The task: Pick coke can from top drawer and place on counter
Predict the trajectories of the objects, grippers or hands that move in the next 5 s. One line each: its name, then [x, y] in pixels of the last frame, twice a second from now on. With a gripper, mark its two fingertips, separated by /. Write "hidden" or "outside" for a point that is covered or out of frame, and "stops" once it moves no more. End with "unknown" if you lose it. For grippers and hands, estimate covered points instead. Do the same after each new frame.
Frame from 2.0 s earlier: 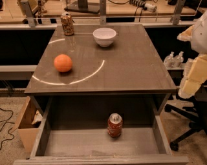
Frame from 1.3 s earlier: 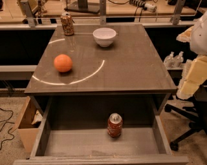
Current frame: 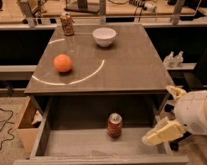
white gripper with yellow fingers: [144, 141]/[167, 87] [136, 142]/[160, 90] [129, 144]/[154, 92] [126, 146]/[151, 95] [121, 146]/[144, 98] [114, 146]/[135, 101] [107, 146]/[126, 105] [105, 145]/[123, 104] [103, 143]/[119, 103] [101, 135]/[112, 106] [99, 129]/[107, 111]

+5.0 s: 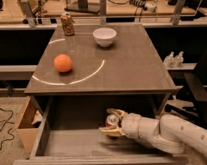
red coke can: [113, 126] [111, 126] [110, 126] [110, 122] [112, 117] [114, 100] [115, 79] [119, 60] [124, 50] [129, 54] [132, 60]
white gripper with yellow fingers: [99, 129]/[107, 111] [99, 127]/[105, 112] [97, 127]/[103, 112] [98, 121]/[103, 107] [98, 115]/[105, 100] [98, 98]/[106, 81] [96, 76]/[106, 59] [100, 54]/[111, 39] [107, 42]/[117, 28] [114, 45]/[123, 34] [120, 51]/[128, 42]

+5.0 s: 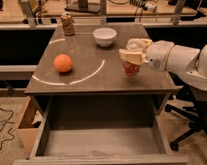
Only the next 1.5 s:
red coke can: [132, 60] [133, 66] [133, 67] [133, 67]
white gripper with yellow fingers: [120, 51]/[128, 42] [122, 57]/[130, 49] [122, 59]/[130, 50] [122, 59]/[130, 50]

